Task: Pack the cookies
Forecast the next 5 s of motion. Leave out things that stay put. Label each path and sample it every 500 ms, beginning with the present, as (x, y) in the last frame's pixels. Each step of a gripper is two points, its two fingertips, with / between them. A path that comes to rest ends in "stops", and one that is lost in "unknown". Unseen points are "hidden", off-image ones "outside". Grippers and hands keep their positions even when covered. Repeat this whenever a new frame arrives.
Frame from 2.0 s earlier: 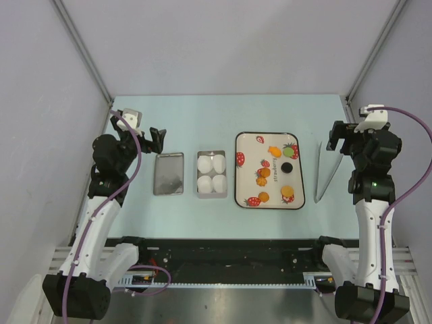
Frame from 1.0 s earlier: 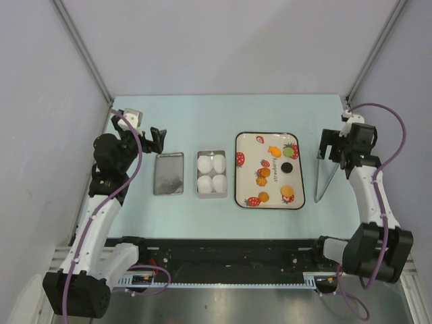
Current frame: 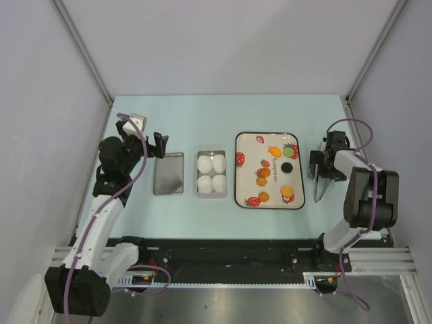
metal tongs: (325, 169) (324, 168) (321, 164) (320, 162) (321, 163) (321, 163) (321, 163) (319, 162) (321, 158) (324, 153) (324, 150)
robot's right gripper: (314, 177)/(335, 180) (317, 174)/(332, 175) (315, 171)/(327, 170) (316, 168)/(331, 165) (317, 172)/(333, 169) (317, 172)/(332, 169) (317, 172)/(331, 168) (317, 172)/(329, 167) (320, 171)/(327, 168) (324, 163)/(332, 161) (327, 153)/(334, 151)

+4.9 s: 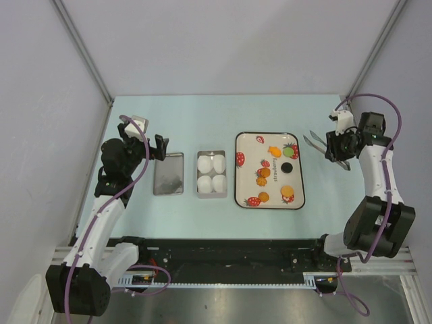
metal tongs: (326, 150) (316, 151) (304, 158) (298, 171) (300, 176) (304, 176) (304, 176) (306, 177) (307, 178) (305, 174) (304, 171)
robot's right gripper: (326, 156)/(334, 154) (320, 154)/(326, 153) (307, 162)/(311, 160) (301, 178)/(304, 176) (304, 185)/(308, 182) (305, 187)/(310, 184) (306, 188)/(312, 184) (307, 190)/(314, 185) (310, 188)/(316, 184) (310, 179)/(316, 174) (306, 181)/(311, 175)

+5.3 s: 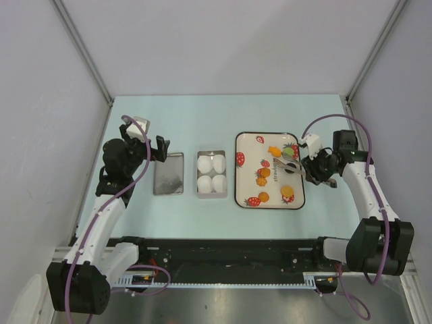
metal tongs: (303, 170) (306, 171) (312, 175) (314, 176) (314, 177) (314, 178) (312, 178) (309, 175) (300, 169) (279, 162) (251, 158)
black round cookie: (290, 168) (290, 168) (290, 168) (290, 168) (290, 168) (290, 168) (289, 168) (285, 165) (274, 158) (251, 153) (221, 151)
robot's right gripper: (307, 179)/(313, 173) (310, 180)/(317, 174) (315, 184)/(323, 178) (315, 185)/(323, 179) (317, 185)/(324, 179) (317, 187)/(324, 182) (316, 187)/(322, 182) (314, 185)/(319, 181) (304, 179)/(309, 175) (283, 166)/(286, 161) (255, 165)/(258, 159)

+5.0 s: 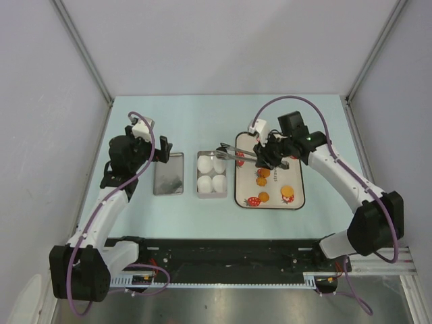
metal tongs: (251, 158) (239, 159) (233, 161) (232, 162) (232, 162) (240, 160) (267, 154) (304, 181) (317, 198) (316, 202) (316, 201)
black round cookie: (221, 151) (211, 156) (206, 161) (205, 162) (205, 165) stops
robot's right gripper: (256, 165)/(259, 159) (244, 165)/(247, 160) (239, 169)/(241, 163) (238, 169)/(240, 163) (237, 171)/(241, 161) (238, 168)/(242, 159) (269, 164)/(275, 155) (311, 189)/(319, 181) (320, 211)/(328, 202) stops

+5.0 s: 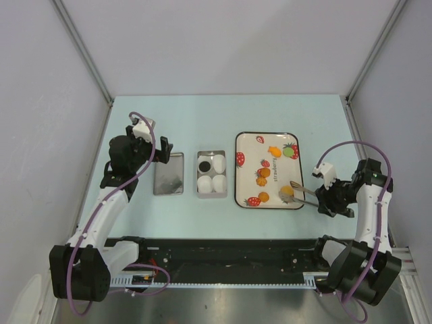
metal tongs: (316, 201) (315, 200) (307, 191) (288, 177) (261, 164) (249, 159) (245, 161) stops
golden round biscuit: (287, 191) (286, 190) (278, 182) (258, 168) (232, 157) (221, 154) (218, 159) stops
robot's right gripper: (319, 210)/(326, 202) (319, 208)/(324, 202) (315, 201)/(319, 196) (292, 183)/(296, 178) (263, 169)/(266, 163) (253, 165)/(256, 160) (250, 168)/(253, 162) stops

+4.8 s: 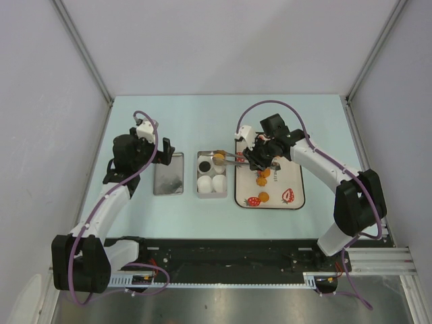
metal tongs: (244, 162) (245, 162) (246, 160) (255, 156) (278, 159) (293, 190) (297, 200) (297, 199) stops
robot's right gripper: (251, 168)/(254, 162) (251, 169)/(255, 161) (251, 169)/(255, 162) (253, 162)/(257, 154) (283, 166)/(288, 159) (298, 202)/(302, 194) (301, 211)/(305, 202) (301, 208)/(305, 199) (302, 205)/(307, 195) stops

